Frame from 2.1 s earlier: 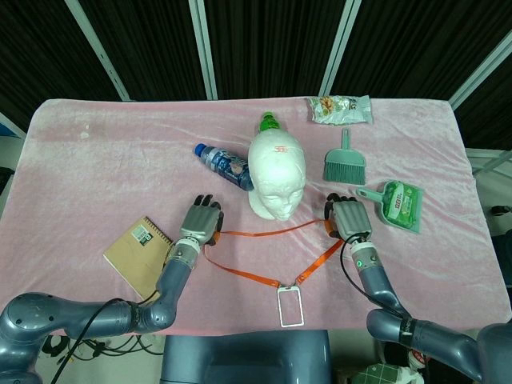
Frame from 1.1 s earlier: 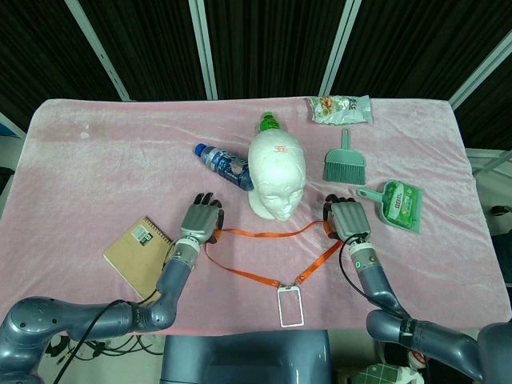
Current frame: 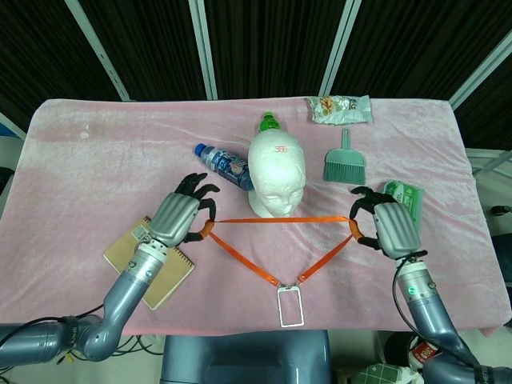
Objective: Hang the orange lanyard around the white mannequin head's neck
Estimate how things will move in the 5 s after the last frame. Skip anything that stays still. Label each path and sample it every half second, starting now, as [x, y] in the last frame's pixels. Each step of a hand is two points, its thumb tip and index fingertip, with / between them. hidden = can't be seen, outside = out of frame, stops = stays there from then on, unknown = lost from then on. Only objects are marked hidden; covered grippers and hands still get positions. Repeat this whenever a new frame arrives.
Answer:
orange lanyard with badge holder: [282, 258] [282, 232] [280, 205] [278, 186] [277, 174] [274, 168] [270, 166] [270, 172] [270, 184] [270, 190] [270, 190]
left robot hand: [211, 221]/[212, 219] [210, 198]/[210, 196] [212, 179]/[211, 176] [212, 157]/[211, 154] [206, 143]/[206, 141] [208, 141]/[207, 138] [207, 142]/[206, 139] [206, 147]/[204, 141] [209, 158]/[204, 134] [211, 159]/[205, 120] [187, 170]/[182, 129]
right robot hand: [352, 221]/[352, 218] [351, 195]/[351, 192] [342, 168]/[342, 165] [341, 142]/[341, 139] [338, 125]/[338, 122] [326, 117]/[326, 114] [317, 118]/[317, 114] [317, 127]/[316, 123] [320, 142]/[324, 129] [337, 138]/[355, 109] [393, 144]/[399, 115]

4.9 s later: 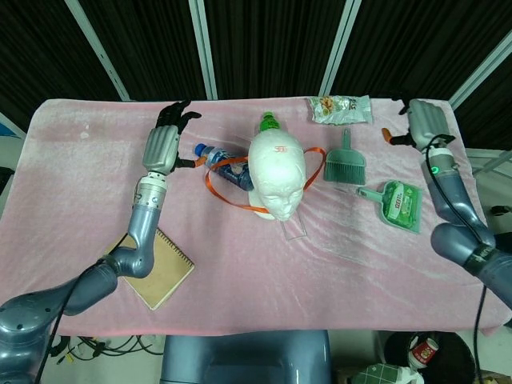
orange lanyard with badge holder: [270, 190] [270, 190] [270, 190] [270, 190] [270, 190] [270, 190] [270, 190] [269, 191] [269, 194] [269, 199] [270, 206]
left robot hand: [206, 157]/[201, 116] [135, 207]/[130, 164] [85, 250]/[77, 206] [69, 263]/[58, 220] [65, 263]/[52, 220] [64, 262]/[50, 220] stops
right robot hand: [383, 129]/[392, 99] [419, 187]/[418, 159] [388, 238]/[380, 215] [341, 250]/[331, 230] [314, 250]/[305, 232] [303, 253]/[294, 236] [298, 255]/[288, 239] [295, 256]/[285, 240] [295, 263]/[284, 247] [297, 273]/[285, 257] [299, 283]/[286, 267]

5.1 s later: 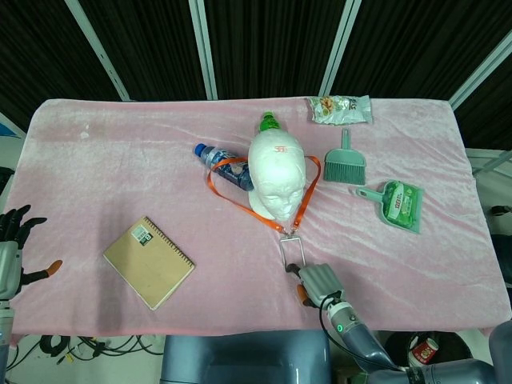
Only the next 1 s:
right robot hand: [299, 286]/[286, 270] [300, 296]/[286, 281] [306, 278]/[293, 249]

